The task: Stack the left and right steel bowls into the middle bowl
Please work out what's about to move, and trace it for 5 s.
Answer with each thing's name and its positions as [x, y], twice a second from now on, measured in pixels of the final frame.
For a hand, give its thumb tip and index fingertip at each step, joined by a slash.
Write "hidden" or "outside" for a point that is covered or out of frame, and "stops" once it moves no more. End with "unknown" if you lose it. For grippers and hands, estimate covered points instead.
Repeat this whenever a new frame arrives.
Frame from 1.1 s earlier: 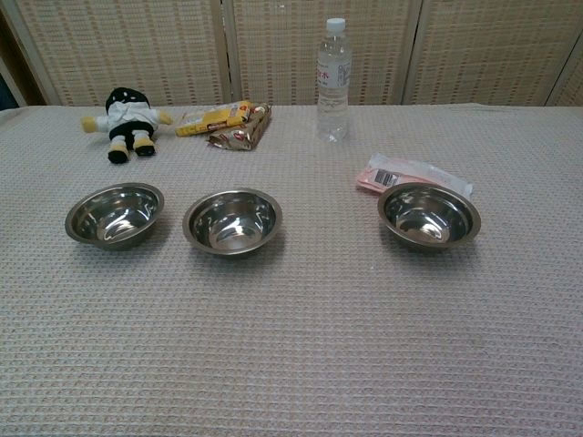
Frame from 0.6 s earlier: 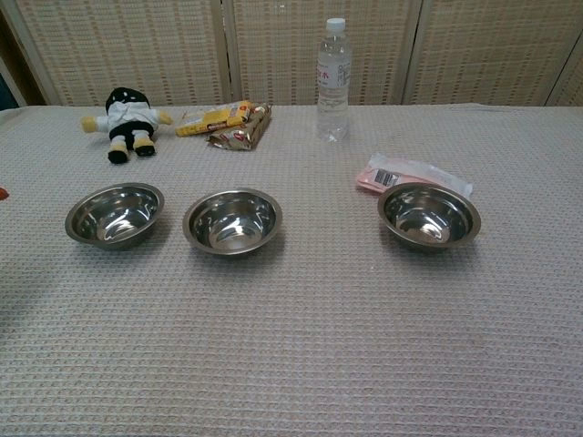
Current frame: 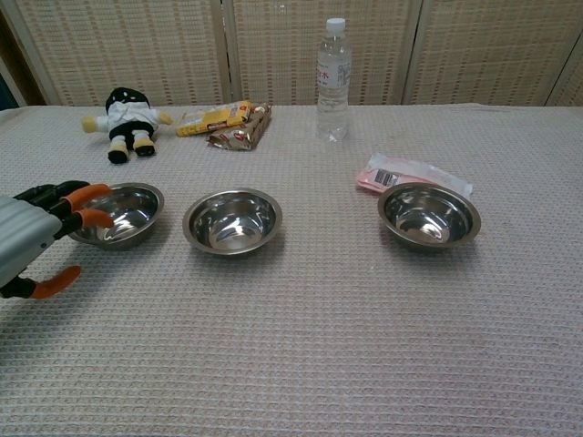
steel bowl: [115, 216] [119, 211] [140, 196] [189, 190] [232, 220] [230, 223] stops
steel bowl: [429, 217] [429, 217] [429, 217] [429, 217] [429, 217] [429, 217] [428, 217] [426, 214] [404, 194] [323, 171] [240, 194]
left robot hand: [79, 269]/[112, 224] [100, 248]/[107, 234] [115, 229]/[116, 222] [161, 222]/[163, 214] [194, 238]/[214, 212] [134, 244]/[178, 179] [75, 251]/[119, 177] outside outside outside outside
right robot hand: outside outside outside outside outside outside [537, 245]/[516, 181] [455, 244]/[449, 224] [412, 234]/[420, 226] [329, 220]/[338, 212] [259, 230]/[247, 190]

